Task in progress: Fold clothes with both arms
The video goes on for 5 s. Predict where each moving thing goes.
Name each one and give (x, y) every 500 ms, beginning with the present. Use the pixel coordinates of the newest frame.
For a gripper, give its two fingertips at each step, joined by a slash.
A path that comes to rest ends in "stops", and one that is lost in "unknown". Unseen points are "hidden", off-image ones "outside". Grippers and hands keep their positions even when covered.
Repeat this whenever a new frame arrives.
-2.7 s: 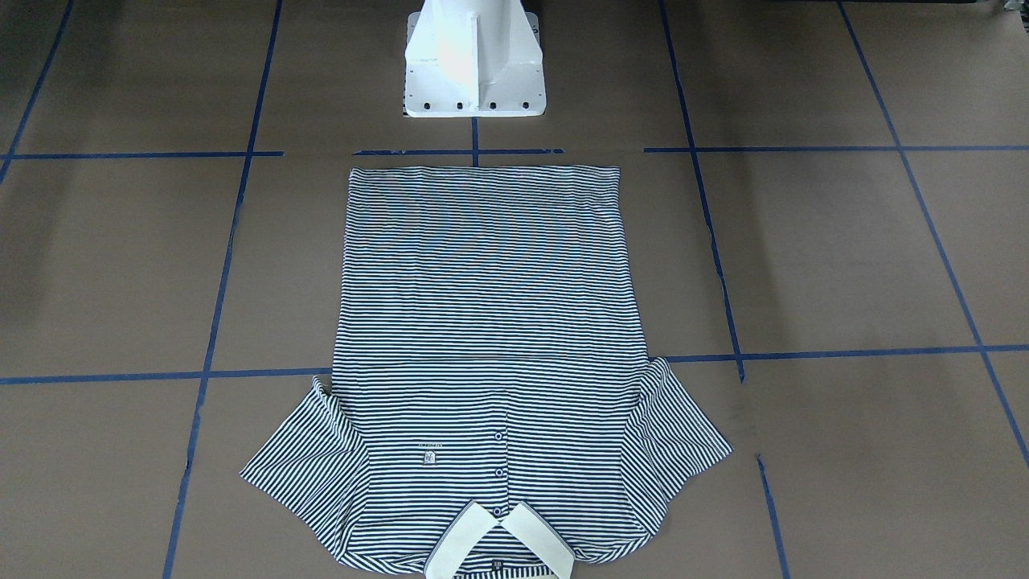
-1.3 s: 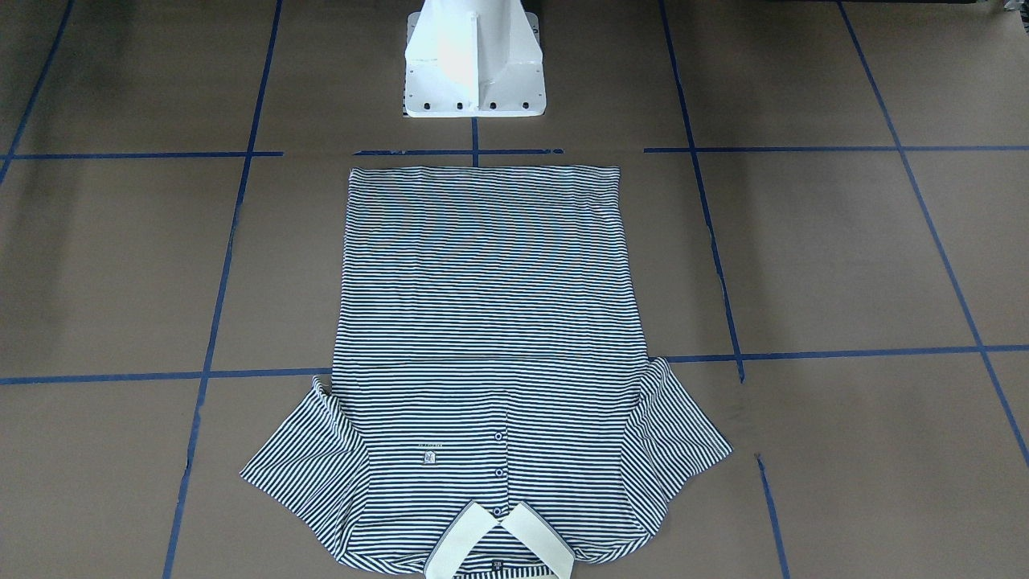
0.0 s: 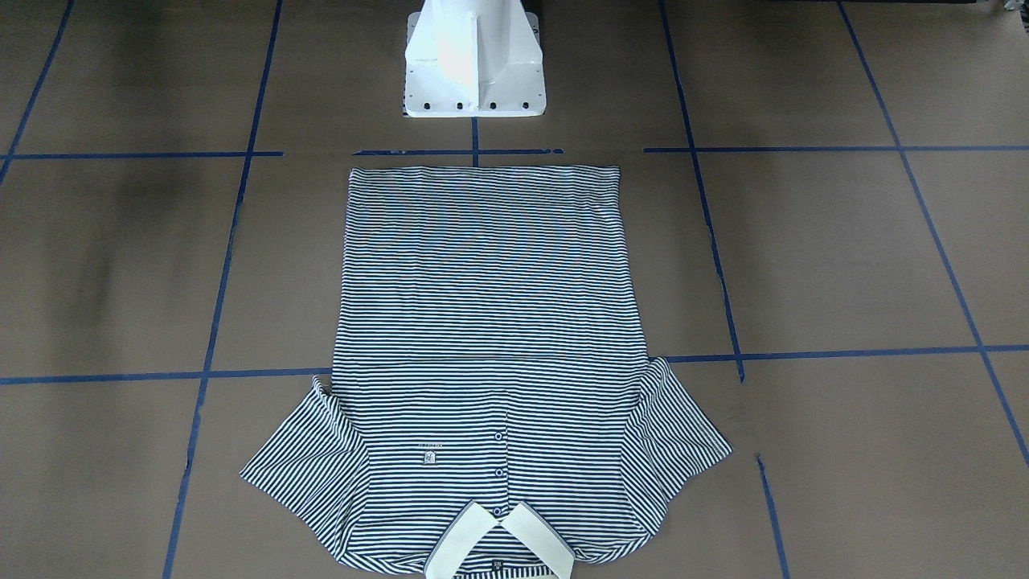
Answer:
robot's right gripper: outside (128, 421)/(55, 433) (243, 453)/(192, 456) (263, 467)/(228, 467) (263, 469)/(229, 468) (266, 470)/(233, 469) (265, 470)/(239, 469) (251, 470)/(251, 470) (262, 469)/(262, 469) (342, 459)/(342, 459) (422, 450)/(422, 450)

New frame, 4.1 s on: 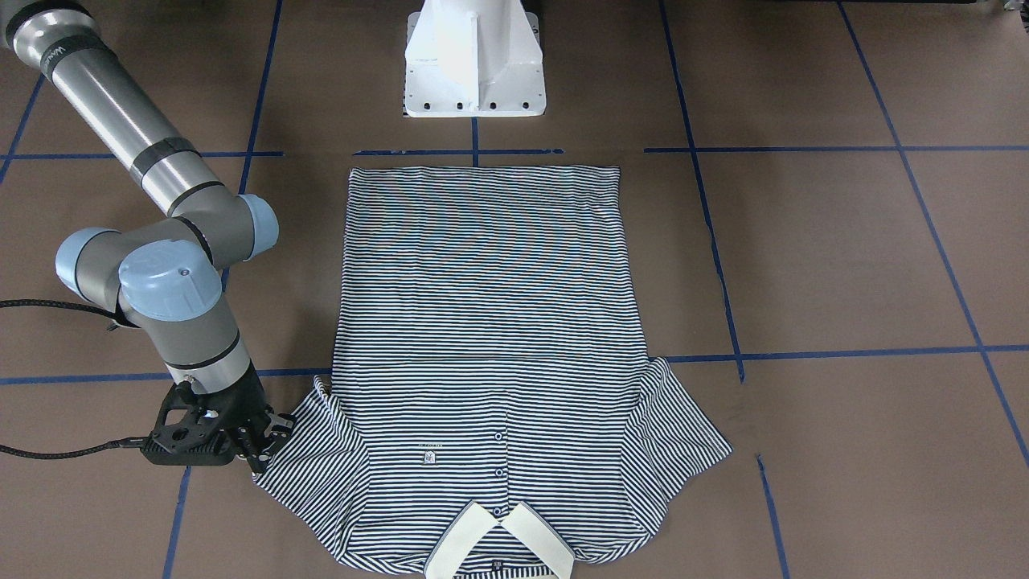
robot's left gripper: outside outside outside outside outside (1012, 346)/(939, 315) (867, 393)/(817, 381) (777, 437)/(740, 436) (739, 446)/(705, 445) (738, 451)/(705, 452) (734, 452)/(705, 453)
robot's right gripper: (272, 468)/(272, 468) (372, 455)/(372, 455) (430, 447)/(430, 447) (445, 446)/(431, 444) (437, 465)/(373, 465) (298, 475)/(217, 488) (93, 452)/(6, 482) (56, 440)/outside stops

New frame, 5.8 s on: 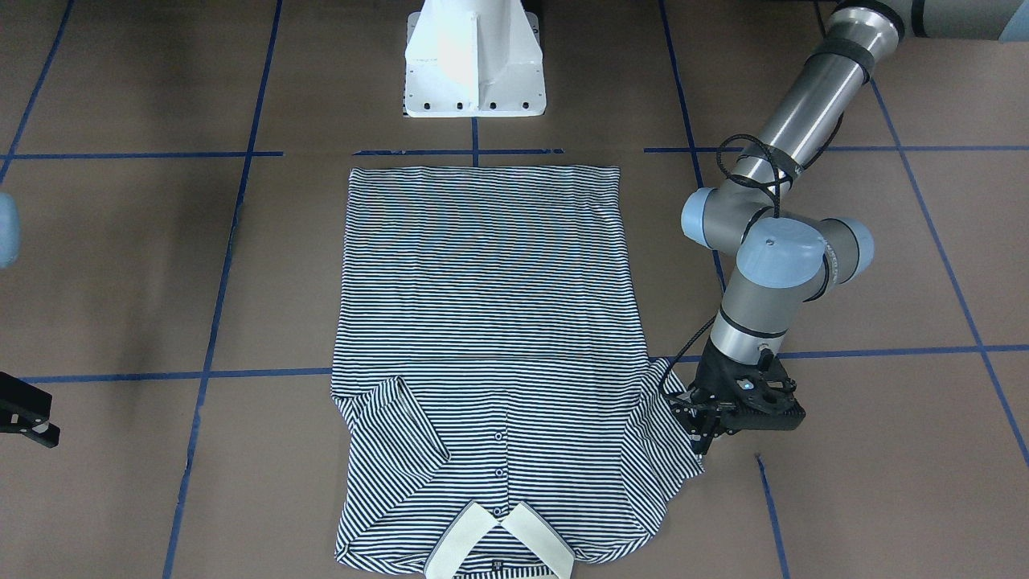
robot's left gripper: (699, 451)/(697, 451) (626, 441)/(625, 442) (571, 433)/(569, 433) (578, 409)/(518, 408) (599, 337)/(534, 326) (606, 239)/(549, 225) (618, 188)/(570, 181) (622, 176)/(590, 176) (623, 176)/(593, 177) stops
robot's right gripper: (54, 440)/outside (55, 440)/outside (58, 440)/outside (108, 425)/(27, 450) (261, 333)/(195, 343) (337, 215)/(285, 218) (368, 178)/(323, 178) stops

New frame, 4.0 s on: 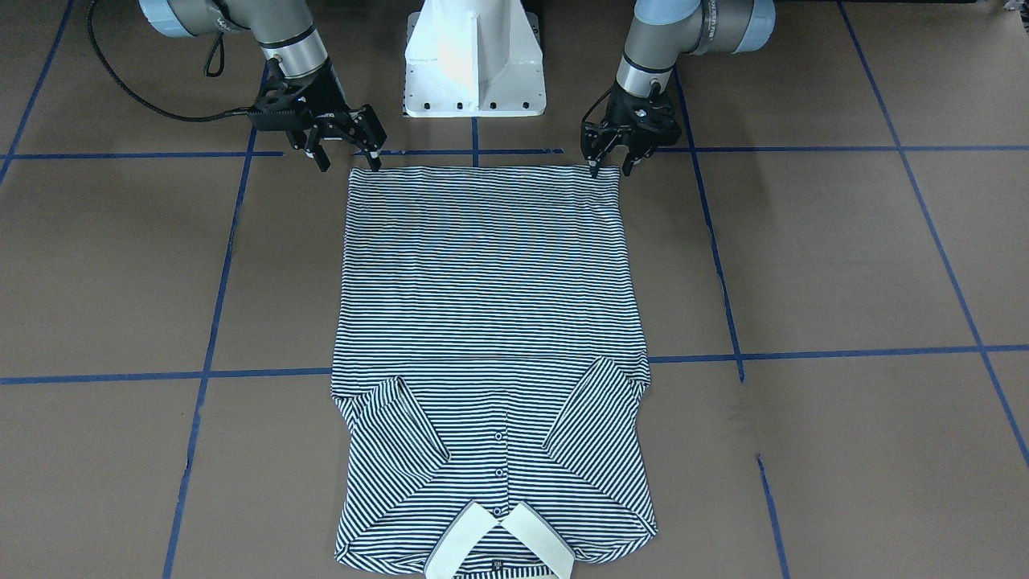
striped polo shirt: (490, 380) (490, 380) (490, 380) (490, 380) (490, 380) (490, 380) (490, 378) (490, 358) (490, 338) (490, 305) (489, 256)
robot's left gripper: (623, 176)/(593, 177) (620, 177)/(596, 178) (618, 177)/(598, 178) (609, 176)/(608, 176) (606, 174)/(605, 174) (603, 172)/(603, 172) (603, 171)/(602, 171) (603, 172)/(602, 172) (599, 149)/(599, 149) (604, 43)/(603, 43) (608, 59)/(607, 59)
robot's right gripper: (377, 171)/(330, 171) (375, 172)/(328, 171) (373, 173)/(325, 172) (370, 174)/(324, 173) (374, 172)/(334, 167) (371, 172)/(339, 167) (371, 173)/(345, 169) (365, 172)/(364, 172) (360, 160)/(360, 160) (326, 71)/(325, 71) (333, 70)/(332, 70)

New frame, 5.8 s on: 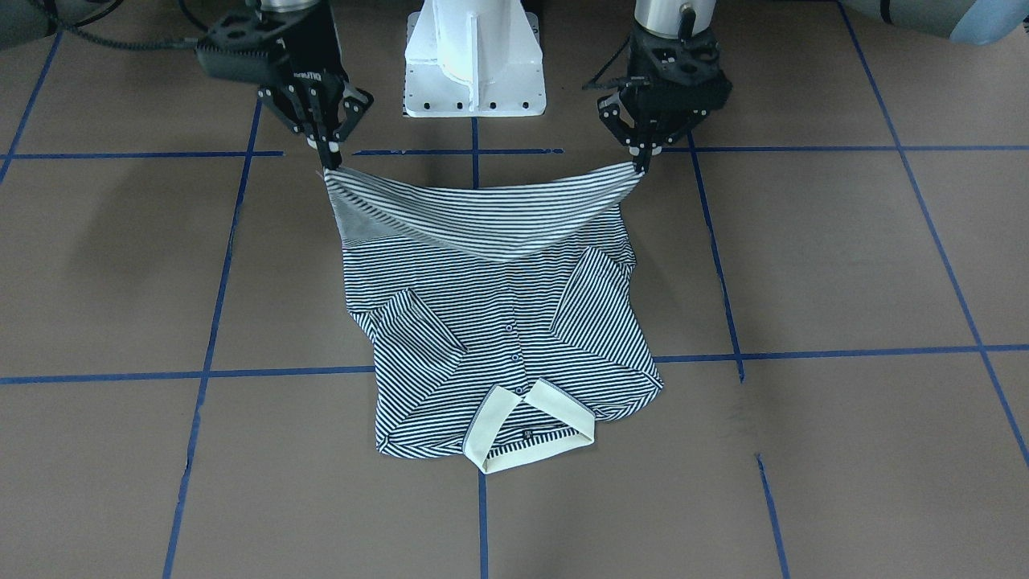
striped polo shirt: (498, 318) (502, 332) (506, 345) stops
robot's left gripper: (652, 222)/(651, 222) (661, 329)/(660, 329) (674, 372)/(673, 372) (674, 373)/(673, 373) (687, 373)/(663, 372) (713, 366)/(650, 359) (710, 304)/(650, 293) (663, 258)/(629, 255) (642, 249)/(613, 248) (637, 245)/(610, 243) (634, 242)/(608, 240)
robot's right gripper: (342, 240)/(342, 240) (366, 361)/(365, 361) (358, 402)/(357, 402) (354, 406)/(353, 406) (360, 410)/(344, 406) (369, 415)/(307, 406) (348, 412)/(283, 410) stops

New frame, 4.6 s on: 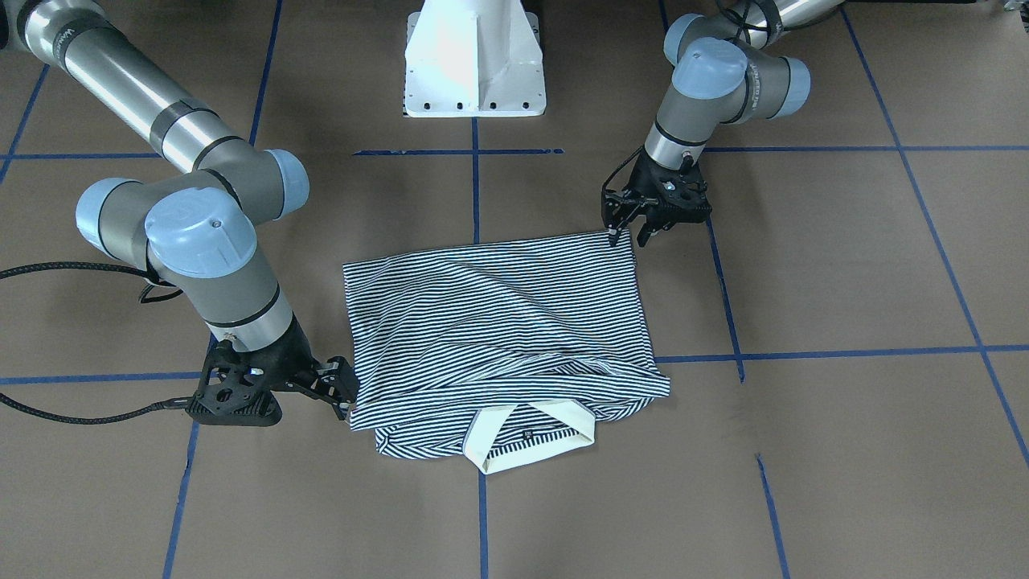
striped polo shirt: (502, 346) (502, 346) (505, 347) (508, 348) (526, 362) (560, 391) (593, 417) (605, 423) (617, 429) stops
robot's left gripper: (636, 244)/(610, 243) (633, 241)/(608, 240) (629, 240)/(608, 238) (624, 240)/(623, 240) (691, 296)/(691, 296) (760, 428)/(759, 428) (803, 514)/(801, 514) (839, 513)/(794, 506) (856, 505)/(782, 491) stops
robot's right gripper: (342, 415)/(277, 413) (341, 415)/(276, 413) (339, 414)/(274, 412) (337, 413)/(273, 411) (337, 413)/(273, 411) (336, 414)/(271, 412) (331, 419)/(266, 415) (361, 418)/(297, 411) (462, 444)/(408, 431) (513, 454)/(465, 439) (513, 450)/(473, 438)

